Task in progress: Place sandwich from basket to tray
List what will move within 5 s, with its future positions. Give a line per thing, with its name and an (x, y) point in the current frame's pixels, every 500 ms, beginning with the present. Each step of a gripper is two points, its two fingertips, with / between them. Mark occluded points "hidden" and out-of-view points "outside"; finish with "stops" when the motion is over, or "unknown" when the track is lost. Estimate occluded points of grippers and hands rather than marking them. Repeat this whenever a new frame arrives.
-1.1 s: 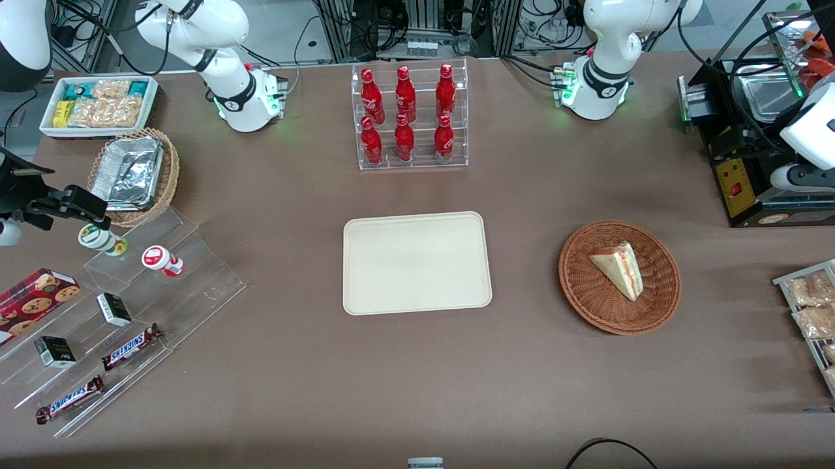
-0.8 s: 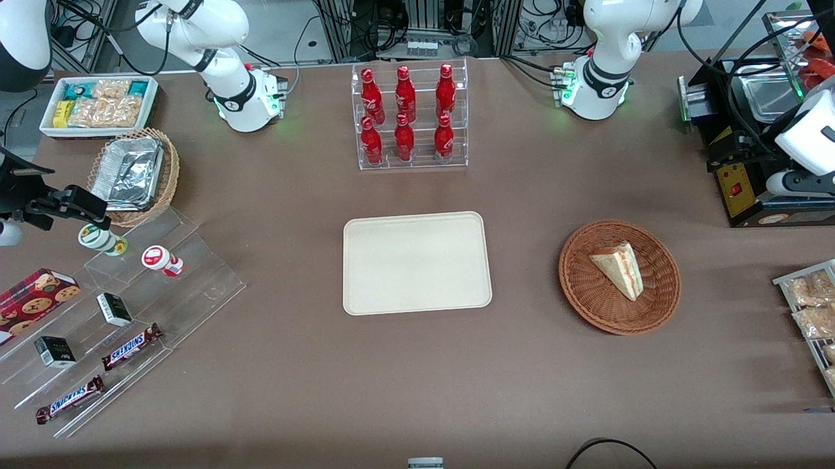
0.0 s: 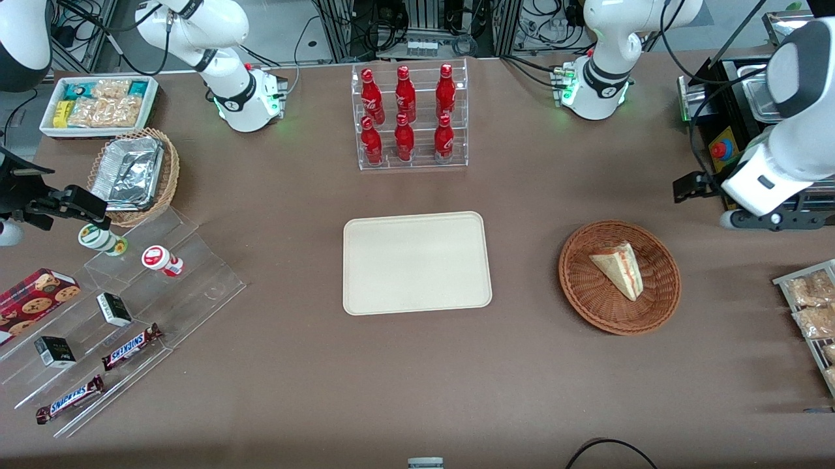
triangular sandwich: (620, 268) (620, 268) (620, 268) (620, 268) (620, 268) (620, 268) (620, 268) (623, 266) (600, 261) (541, 258) (479, 260)
gripper: (678, 198)/(727, 199) (650, 222)/(694, 219) (637, 237)/(675, 226) (625, 256)/(653, 233) (620, 262)/(645, 239) (614, 270)/(638, 247) (609, 271)/(632, 249) (614, 258)/(623, 250) (603, 251)/(609, 248) (539, 241)/(545, 239) (466, 240)/(472, 239)

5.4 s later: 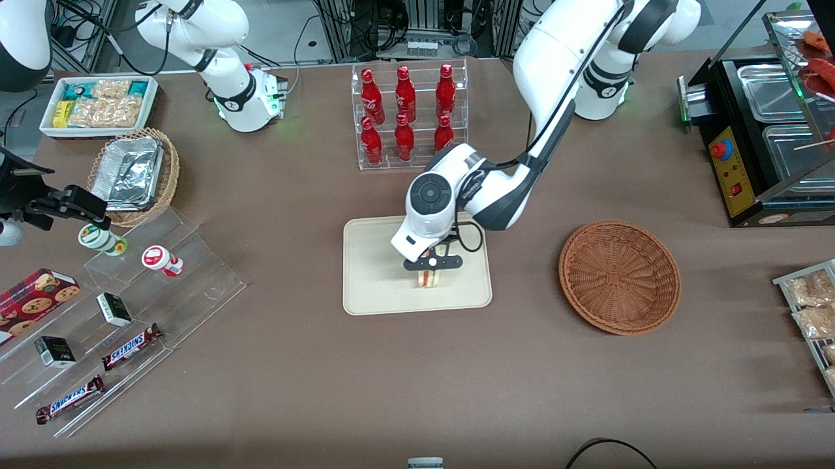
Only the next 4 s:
gripper: (429, 245)/(435, 244) (415, 252)/(421, 251) (414, 251)/(420, 250) (404, 250)/(427, 247) (399, 246)/(436, 239) (434, 245)/(475, 241) (485, 245)/(528, 239) (548, 227)/(594, 224) (598, 204)/(644, 202)

